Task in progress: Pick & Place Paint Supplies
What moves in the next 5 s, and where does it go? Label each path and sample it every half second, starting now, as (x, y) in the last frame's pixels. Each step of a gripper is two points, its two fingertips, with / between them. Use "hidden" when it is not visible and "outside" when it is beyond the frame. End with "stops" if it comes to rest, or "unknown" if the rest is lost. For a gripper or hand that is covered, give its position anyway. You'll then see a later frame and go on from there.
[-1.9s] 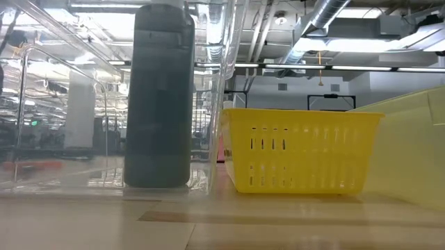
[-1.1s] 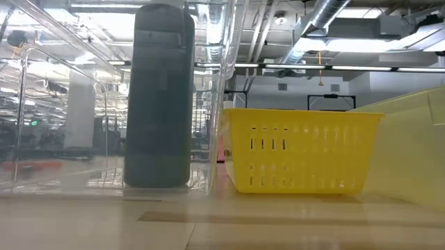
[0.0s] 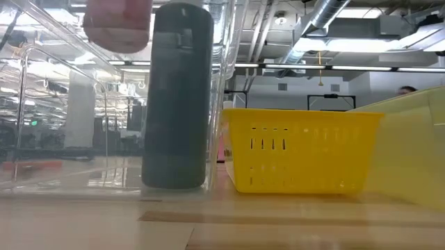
red paint bottle: (120, 3) (117, 34) (114, 65) (110, 86) (107, 90) stops
robot's left gripper: outside outside (136, 4)/outside (138, 14)/outside (134, 12)/outside outside outside (179, 6)/(182, 4) (128, 76)/(121, 70) (95, 117)/(85, 114) (88, 123)/(78, 121)
robot's right gripper: outside/(302, 3) outside/(302, 3) outside/(302, 3) outside/(302, 3) outside/(302, 3) outside/(301, 2) outside/(301, 3) outside/(301, 5) (288, 1)/(296, 14) stops

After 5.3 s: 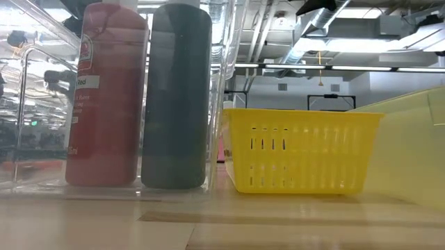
robot's left gripper: (104, 123)/(95, 121) (93, 141)/(83, 141) (91, 150)/(80, 152) (90, 153)/(80, 155) (92, 152)/(92, 152) (111, 140)/(111, 140) (134, 122)/(134, 122) (188, 66)/(188, 66) (218, 5)/(218, 5) outside outside
robot's right gripper: (289, 3)/(296, 15) (289, 3)/(296, 15) (289, 3)/(296, 16) (291, 4)/(298, 17) (292, 6)/(300, 18) (292, 6)/(300, 18) (292, 6)/(300, 18) (292, 6)/(300, 18) (287, 1)/(293, 15) outside/(277, 7) outside/(252, 6)

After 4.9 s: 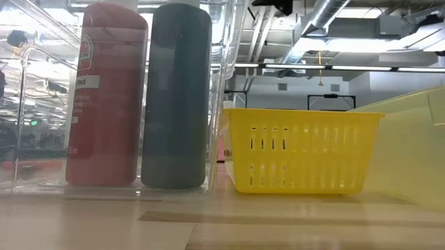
black-tipped brush: hidden hidden hidden hidden hidden hidden (284, 34) (325, 68) (371, 72) (384, 103) hidden
robot's right gripper: outside/(253, 5) outside outside outside outside outside (287, 36)/(287, 37) (342, 67)/(342, 67) (387, 68)/(388, 69) (408, 103)/(410, 104) (405, 144)/(407, 144)

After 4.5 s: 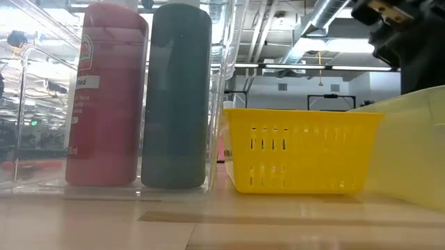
robot's right gripper: (408, 103)/(410, 104) (405, 144)/(407, 144) (404, 149)/(412, 152) (386, 128)/(396, 132) (316, 50)/(320, 55) (319, 27)/(320, 32) (313, 38)/(314, 42) (298, 89)/(296, 95) (281, 137)/(276, 138) (275, 156)/(270, 154) (275, 154)/(271, 154)

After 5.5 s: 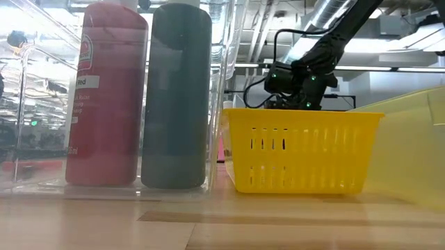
robot's right gripper: (286, 164)/(283, 163) (287, 165)/(286, 165) (297, 118)/(298, 119) (347, 76)/(349, 78) (399, 74)/(403, 77) (432, 113)/(437, 116) (437, 135)/(442, 137) (440, 137)/outside (427, 126)/(441, 131) (378, 72)/(385, 77) (360, 70)/(365, 73)

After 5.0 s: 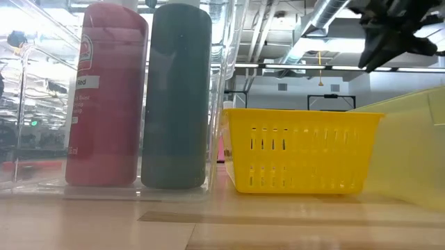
robot's right gripper: (360, 69)/(365, 72) (359, 98)/(362, 99) (362, 132)/(364, 132) (361, 150)/(360, 149) (361, 159)/(360, 158) (359, 167)/(358, 165) (358, 166)/(358, 166) (357, 148)/(358, 148) (359, 159)/(362, 158) (355, 166)/(356, 165) (351, 160)/(353, 159)

